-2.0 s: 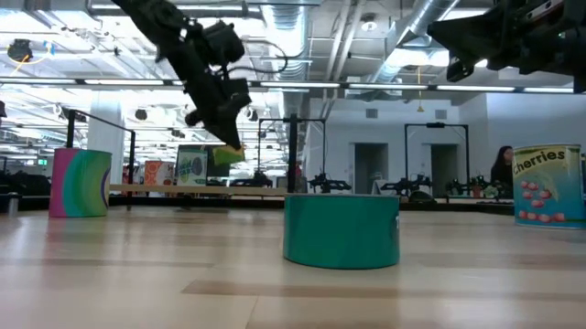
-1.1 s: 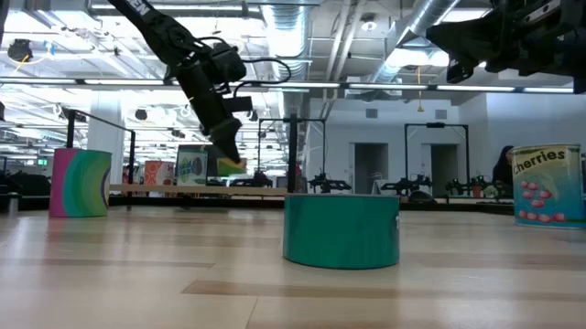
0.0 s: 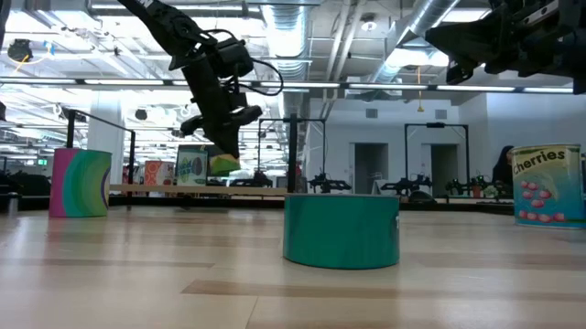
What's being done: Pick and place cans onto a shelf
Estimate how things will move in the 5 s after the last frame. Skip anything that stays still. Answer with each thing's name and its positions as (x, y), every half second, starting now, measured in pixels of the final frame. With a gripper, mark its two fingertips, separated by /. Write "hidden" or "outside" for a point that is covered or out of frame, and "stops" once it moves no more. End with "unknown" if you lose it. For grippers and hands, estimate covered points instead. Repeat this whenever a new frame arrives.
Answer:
small green and yellow can: (225, 164) (223, 177) (224, 179) stops
robot's left gripper: (235, 158)/(235, 158) (235, 173)/(236, 173) (235, 172)/(238, 172) (236, 141)/(240, 141) (225, 168)/(225, 168) (228, 168)/(228, 168) (229, 179)/(229, 179) (234, 176)/(234, 176) (231, 175)/(231, 175) (216, 177)/(216, 177) (232, 173)/(232, 173)

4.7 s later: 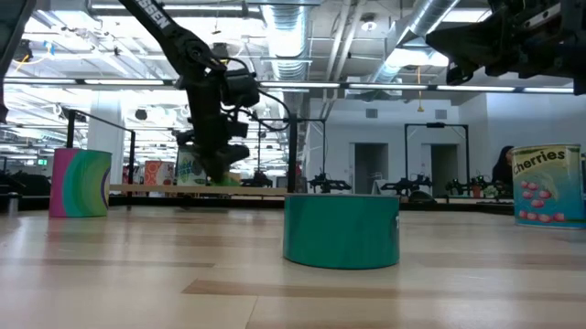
blue cherries can: (548, 186) (548, 186) (548, 186) (548, 186) (548, 186) (539, 187) (492, 168) (377, 104) (282, 70) (267, 114) (253, 157)
robot's left gripper: (218, 183)/(218, 183) (239, 156)/(239, 156) (249, 110)/(249, 110) (223, 115)/(223, 115) (223, 116)/(223, 115) (222, 116)/(222, 116) (222, 116)/(222, 116) (222, 119)/(222, 119) (210, 120)/(210, 120) (197, 111)/(197, 111) (195, 115)/(195, 115)
robot's right gripper: (430, 38)/(429, 38) (430, 38)/(429, 39) (420, 50)/(419, 50) (486, 85)/(483, 88) (534, 141)/(531, 138) (524, 162)/(524, 156) (504, 144)/(504, 143) (385, 34)/(385, 34) (281, 14)/(281, 14) (252, 87)/(252, 87) (255, 132)/(255, 132)

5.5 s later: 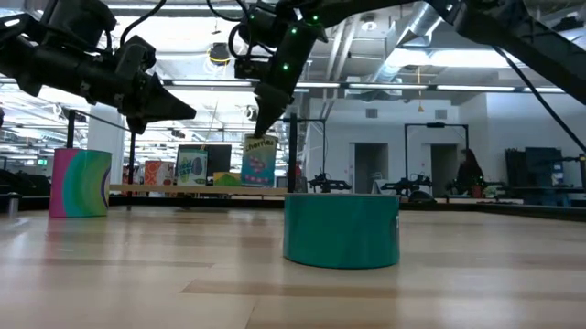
robot's left gripper: (196, 114)/(196, 114) (196, 114)/(196, 114) (195, 113)/(195, 113) (208, 115)/(208, 115) (256, 154)/(256, 154) (264, 163)/(264, 163) (261, 160)/(261, 160) (260, 157)/(260, 157) (256, 166)/(256, 166) (242, 170)/(243, 170) (252, 159)/(252, 159)
robot's right gripper: (259, 135)/(259, 134) (255, 131)/(257, 129) (254, 65)/(254, 65) (307, 75)/(307, 75) (366, 68)/(365, 68) (374, 74)/(373, 74) stops

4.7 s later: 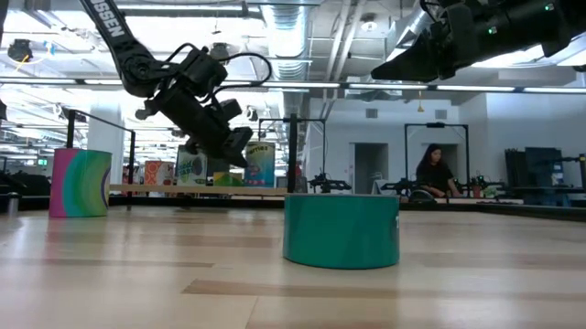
robot's left gripper: (245, 166)/(246, 166) (254, 163)/(254, 163) (266, 165)/(266, 165) (273, 169)/(273, 169) (269, 168)/(269, 168) (278, 135)/(278, 135) (240, 105)/(240, 105) (226, 102)/(226, 102) stops
robot's right gripper: (374, 74)/(374, 75) (374, 75)/(374, 75) (374, 75)/(374, 76) (374, 76)/(374, 76) (374, 76)/(374, 76) (378, 71)/(378, 71) (430, 37)/(430, 37) outside outside outside (514, 148)/(512, 147)

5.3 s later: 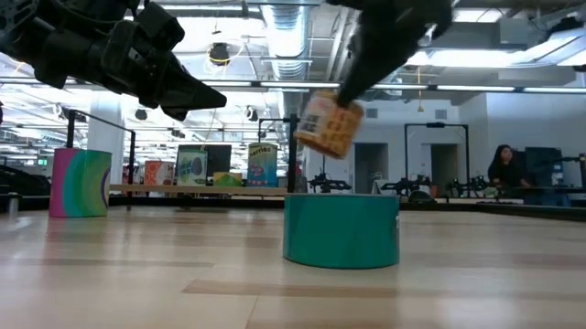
orange black beans can: (329, 124) (292, 161) (273, 187) (269, 194) (270, 196) (271, 198) (271, 198) (268, 198) (256, 192) (206, 166) (157, 155)
robot's left gripper: (226, 102)/(226, 101) (226, 101)/(226, 101) (226, 102)/(226, 102) (226, 102)/(226, 102) (236, 86)/(236, 86) (249, 93)/(248, 92) (282, 156)/(281, 158) (280, 177)/(278, 181) (267, 184)/(266, 184) (215, 149)/(215, 149) (164, 151)/(164, 151)
robot's right gripper: (348, 109)/(347, 109) (306, 153)/(305, 153) (275, 178)/(275, 177) (273, 173)/(273, 168) (308, 110)/(308, 109) (368, 88)/(368, 88) (382, 77)/(382, 78) stops

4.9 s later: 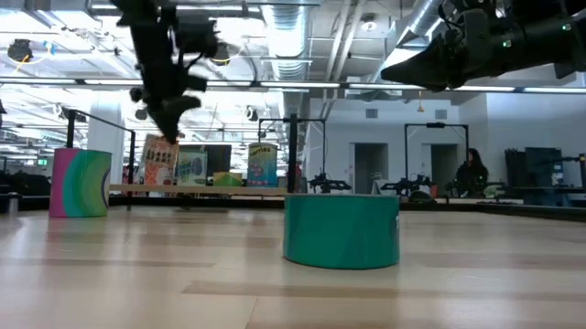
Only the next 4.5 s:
orange black beans can: (160, 152) (145, 166) (142, 170) stops
robot's left gripper: (173, 143)/(173, 143) (153, 163)/(153, 163) (154, 162)/(156, 163) (154, 160)/(157, 162) (157, 148)/(160, 150) (161, 101)/(160, 100) (50, 75)/(50, 75) outside outside outside

